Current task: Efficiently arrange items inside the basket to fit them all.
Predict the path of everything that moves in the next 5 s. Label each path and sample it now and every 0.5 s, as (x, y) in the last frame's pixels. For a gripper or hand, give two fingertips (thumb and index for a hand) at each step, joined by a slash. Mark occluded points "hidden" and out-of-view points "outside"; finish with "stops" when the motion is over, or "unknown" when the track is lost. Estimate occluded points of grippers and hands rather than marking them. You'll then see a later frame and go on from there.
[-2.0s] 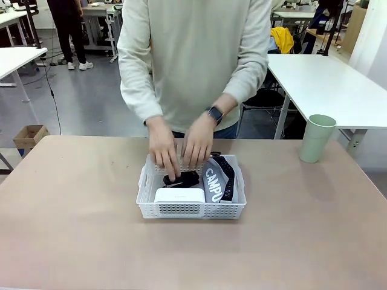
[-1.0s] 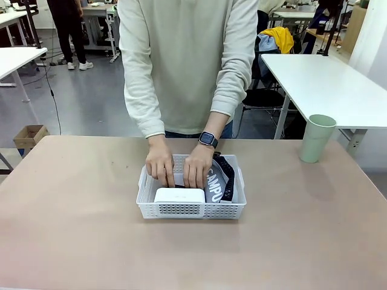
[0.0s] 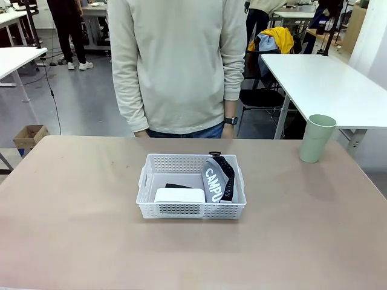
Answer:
hand on the left: (148, 146)/(145, 158) (144, 150)/(142, 162) (145, 148)/(143, 160) (147, 146)/(145, 158) (148, 145)/(145, 157) (146, 146)/(143, 159) (146, 147)/(143, 159) (148, 146)/(146, 158) (156, 145)/(154, 157) (165, 145)/(162, 157) (164, 144)/(162, 157)
hand on the right: (222, 144)/(224, 156) (220, 144)/(222, 156) (218, 145)/(221, 157) (218, 142)/(220, 154) (217, 140)/(220, 152) (215, 139)/(217, 151) (216, 141)/(219, 153) (218, 142)/(221, 155) (224, 145)/(226, 157) (229, 144)/(232, 156) (229, 144)/(231, 156)
robot's right gripper: outside outside (362, 183)/(367, 188) (359, 187)/(366, 194) (348, 180)/(347, 183) (348, 169)/(345, 178) (342, 160)/(338, 173) (338, 149)/(333, 162) (331, 145)/(323, 157) (324, 144)/(316, 156) (315, 142)/(308, 154)

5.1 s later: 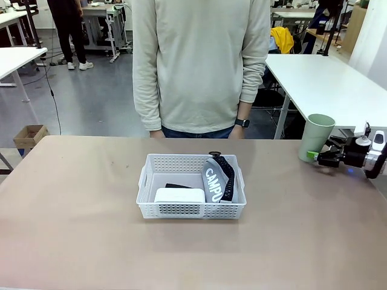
light green cup: (316, 137) (315, 136) (314, 137) (317, 136) (327, 134) (341, 138) (316, 140) (224, 145) (206, 153) (197, 150) (193, 154)
robot's right gripper: (315, 140)/(308, 152) (316, 133)/(309, 143) (308, 137)/(307, 139) (310, 136)/(307, 142) (322, 122)/(327, 136) (329, 135)/(346, 153) (307, 134)/(323, 153) (212, 147)/(225, 163) (203, 153)/(214, 167) (196, 148)/(198, 163) (193, 149)/(193, 166)

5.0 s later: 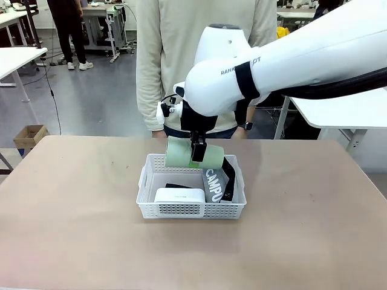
light green cup: (193, 154) (183, 163) (176, 169) (178, 167) (179, 165) (179, 165) (179, 167) (179, 169) stops
robot's right gripper: (193, 149)/(193, 166) (180, 160)/(179, 177) (178, 165)/(176, 182) (181, 161)/(179, 178) (181, 161)/(178, 177) (179, 156)/(177, 174) (180, 157)/(177, 176) (184, 145)/(180, 164) (236, 121)/(229, 129) (347, 149)/(355, 139) (385, 160)/outside

